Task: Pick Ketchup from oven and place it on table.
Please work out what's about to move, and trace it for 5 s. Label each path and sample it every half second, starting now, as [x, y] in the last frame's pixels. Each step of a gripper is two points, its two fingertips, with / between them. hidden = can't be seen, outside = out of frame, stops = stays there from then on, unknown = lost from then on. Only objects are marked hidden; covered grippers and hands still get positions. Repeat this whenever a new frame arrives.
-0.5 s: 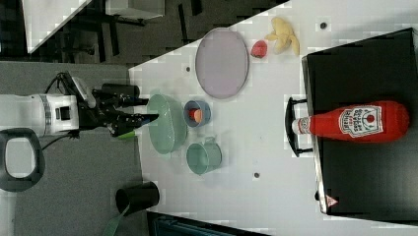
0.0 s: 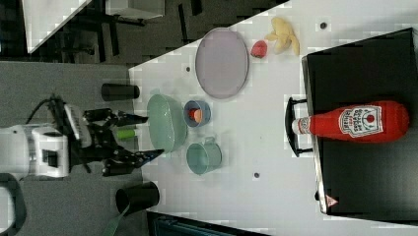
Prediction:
red plush ketchup bottle: [358, 122] [358, 122] [358, 122] [358, 122] [362, 125] [366, 129] [289, 108] [179, 79] [169, 113] [206, 124] [243, 135]
black robot gripper: [148, 119]/[165, 151] [211, 113]/[224, 151] [274, 107]/[283, 151] [336, 101]/[342, 152] [348, 105]/[349, 148] [358, 111]/[353, 143] [283, 93]/[285, 123] [175, 66]/[189, 96] [164, 102]/[176, 121] [202, 115]/[213, 132] [241, 127]/[250, 144]

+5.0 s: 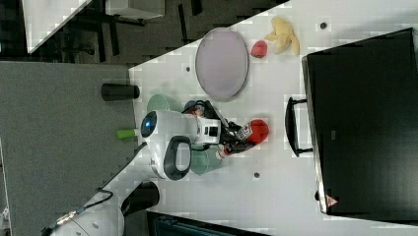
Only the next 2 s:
black robot gripper: [244, 128]/[253, 145] [207, 110]/[219, 130] [171, 91]/[186, 115] [150, 85]/[166, 110] [141, 85]/[157, 111]

